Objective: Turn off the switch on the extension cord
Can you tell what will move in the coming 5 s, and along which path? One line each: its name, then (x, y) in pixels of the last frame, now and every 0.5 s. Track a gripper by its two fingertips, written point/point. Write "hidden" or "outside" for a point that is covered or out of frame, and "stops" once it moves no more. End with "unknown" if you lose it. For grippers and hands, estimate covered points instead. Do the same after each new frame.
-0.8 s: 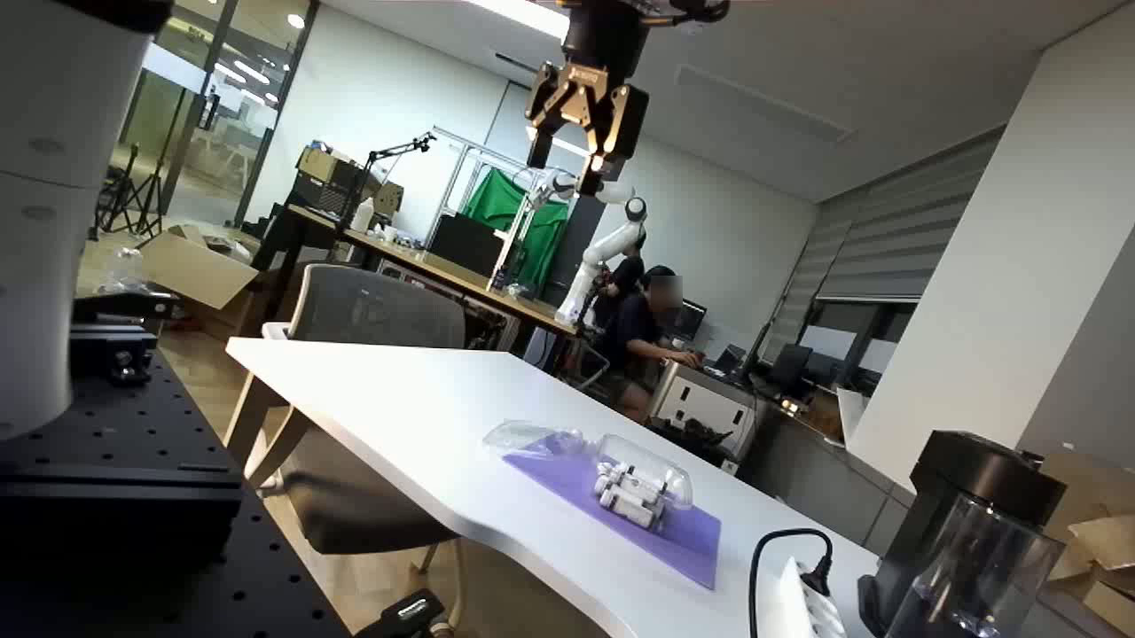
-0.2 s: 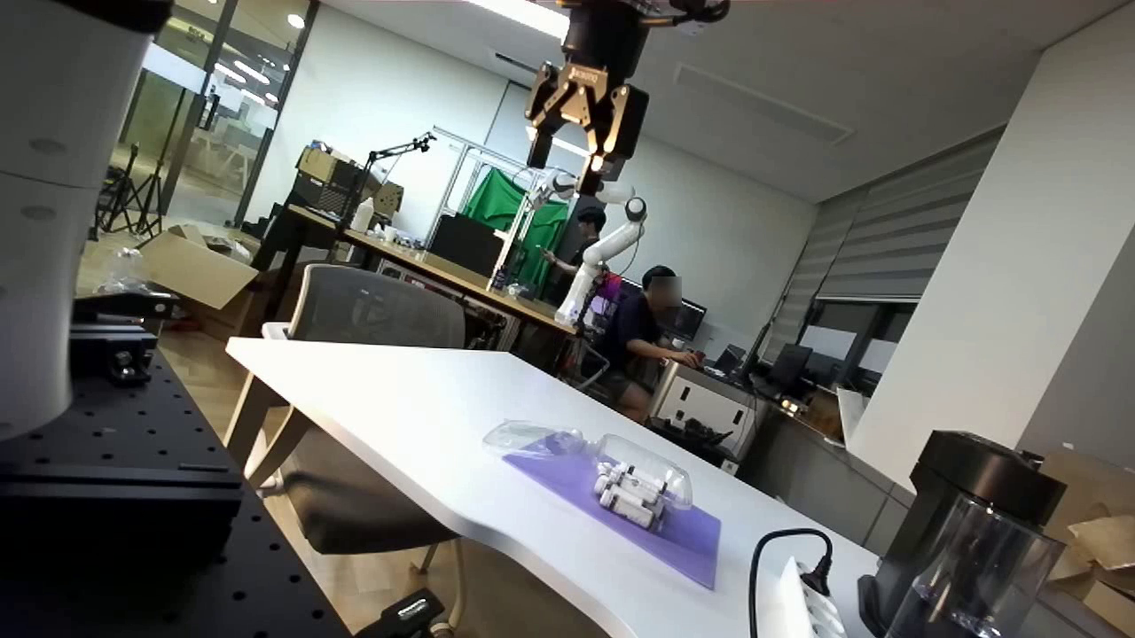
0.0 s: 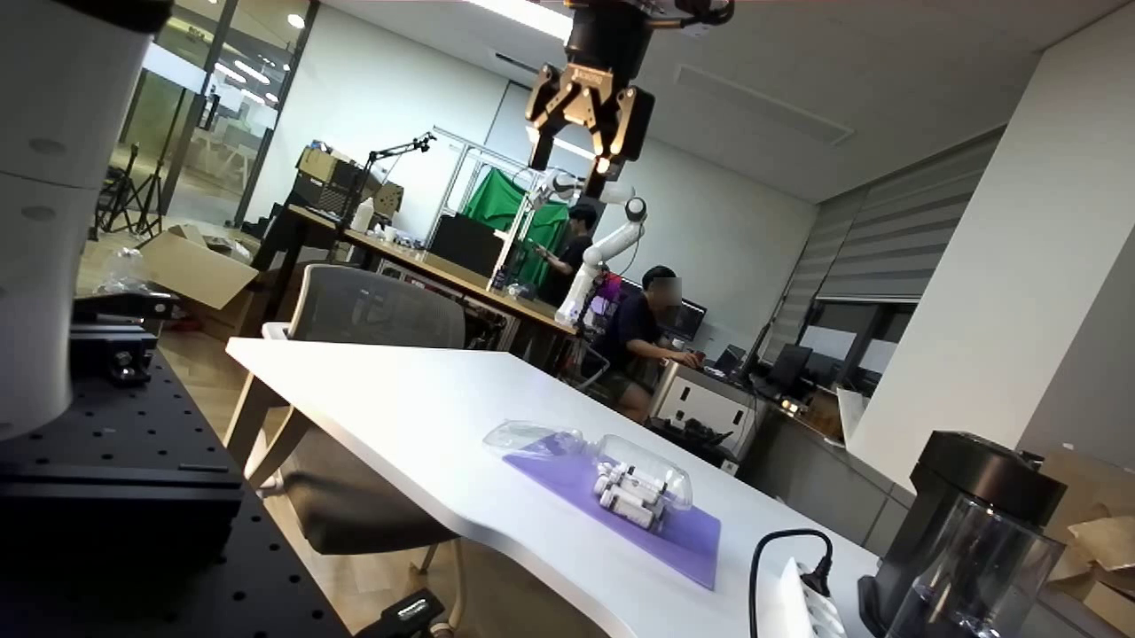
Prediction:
gripper: (595, 197)/(543, 172) (775, 229)/(676, 210) (836, 251)/(733, 235) (885, 258)/(773, 248) (1095, 399)/(949, 388) (940, 508)/(897, 500) (916, 517)/(899, 514) (903, 559)/(903, 559) (882, 627)/(881, 627) outside outside

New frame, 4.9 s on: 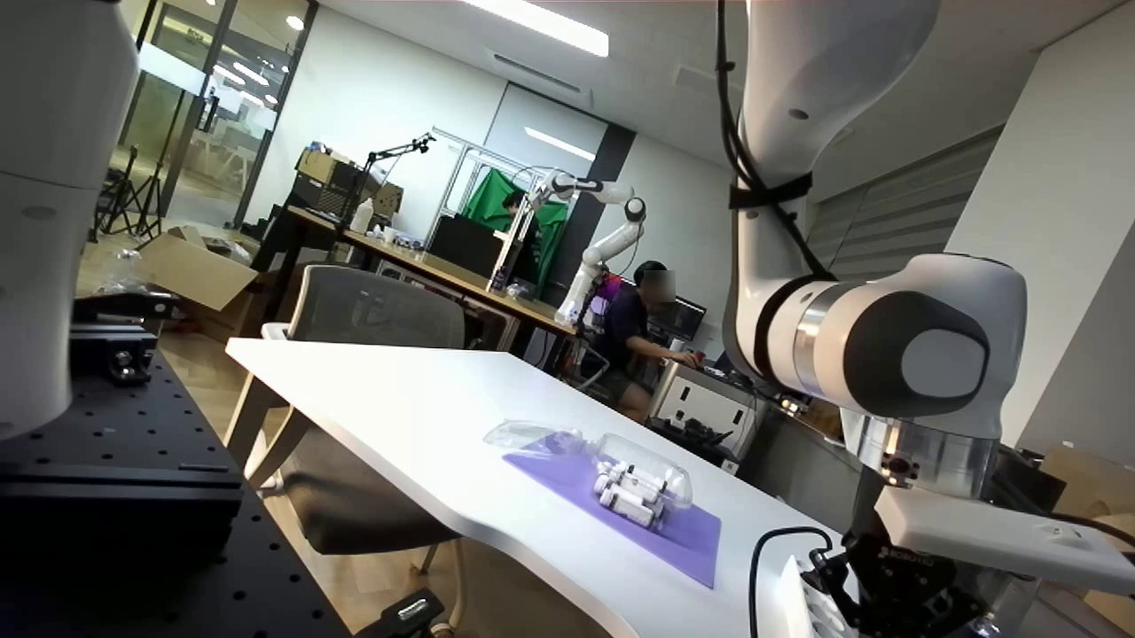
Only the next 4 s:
gripper: outside outside outside outside outside outside outside (914, 557)/(910, 556) (956, 544)/(896, 523)

